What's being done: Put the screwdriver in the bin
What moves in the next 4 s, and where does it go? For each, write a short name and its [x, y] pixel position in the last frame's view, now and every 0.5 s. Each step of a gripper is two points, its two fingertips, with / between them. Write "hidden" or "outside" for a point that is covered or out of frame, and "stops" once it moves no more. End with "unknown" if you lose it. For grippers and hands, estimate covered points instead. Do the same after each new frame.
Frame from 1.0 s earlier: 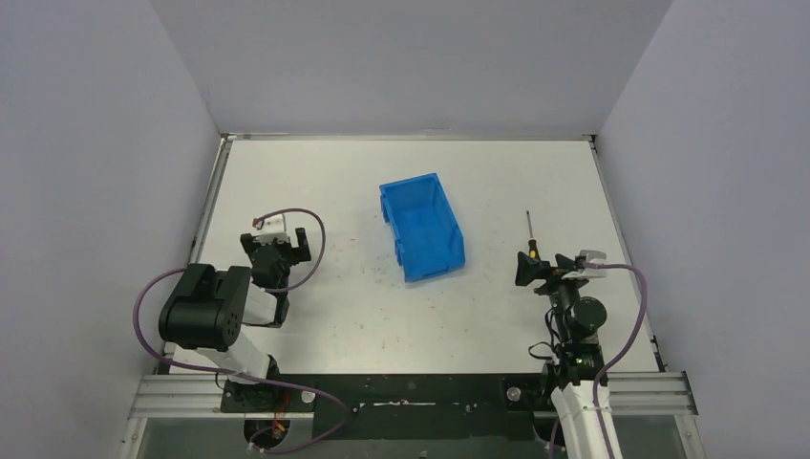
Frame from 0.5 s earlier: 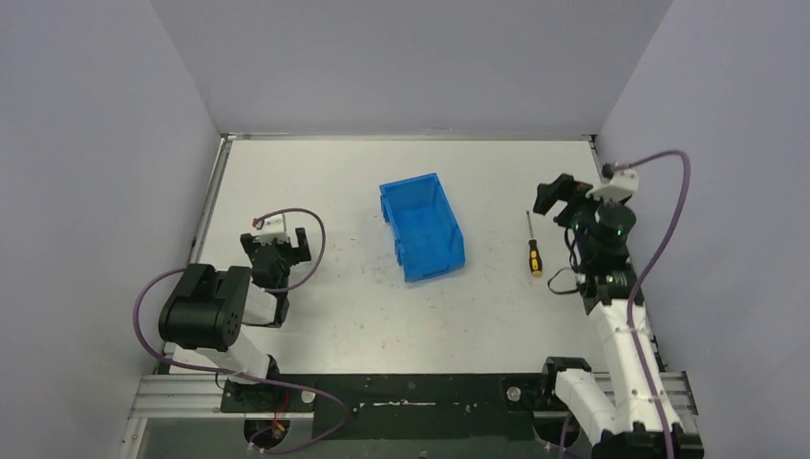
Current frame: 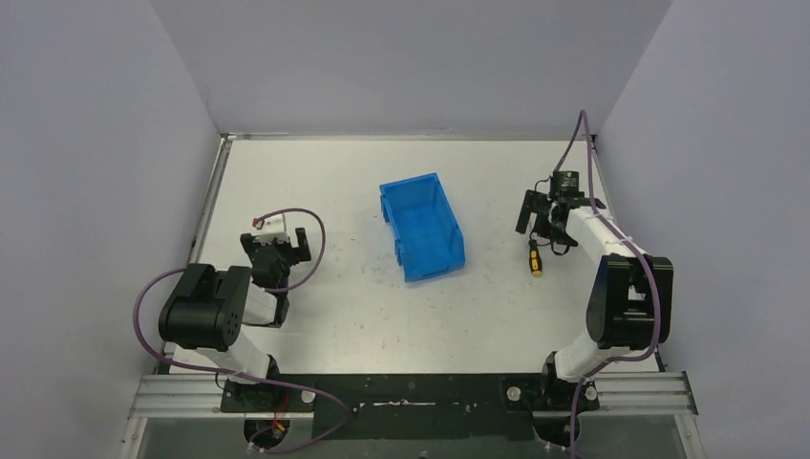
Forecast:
screwdriver with yellow and black handle: [533, 245] [532, 246] [514, 223] [459, 204] [428, 226] [421, 233] stops
right gripper: [520, 231]/[551, 238] [527, 253]/[538, 255] [509, 234]/[519, 234] [456, 215]/[467, 214] [429, 235]/[438, 231] [424, 243]/[434, 238] [415, 231]/[438, 222] [459, 216]/[493, 216] [511, 240]/[542, 249]

